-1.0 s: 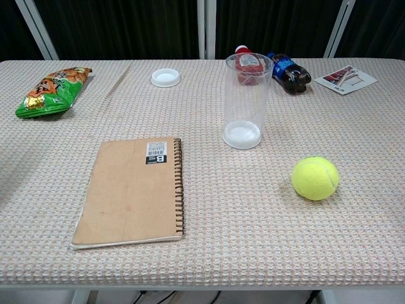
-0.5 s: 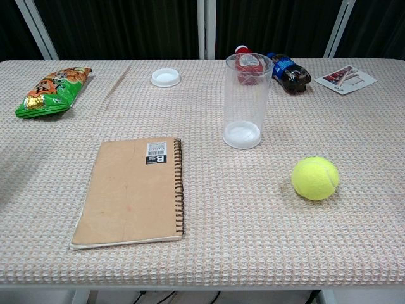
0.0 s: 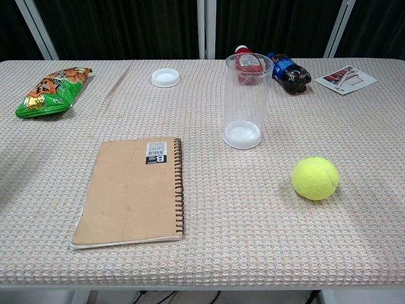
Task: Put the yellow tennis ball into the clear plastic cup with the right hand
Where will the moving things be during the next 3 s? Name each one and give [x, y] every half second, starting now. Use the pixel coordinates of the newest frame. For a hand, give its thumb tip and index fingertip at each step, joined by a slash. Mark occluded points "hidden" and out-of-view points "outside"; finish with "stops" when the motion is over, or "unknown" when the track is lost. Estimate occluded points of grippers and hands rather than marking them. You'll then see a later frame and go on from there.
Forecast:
yellow tennis ball: [315, 179] [315, 179] [313, 176] [331, 133] [306, 31] [256, 32] [246, 106]
right robot hand: outside [354, 208]/[308, 142] [315, 199]/[275, 142] [329, 156]/[306, 123] [299, 56]/[288, 3] [249, 54]/[244, 3] [252, 67]/[231, 0]

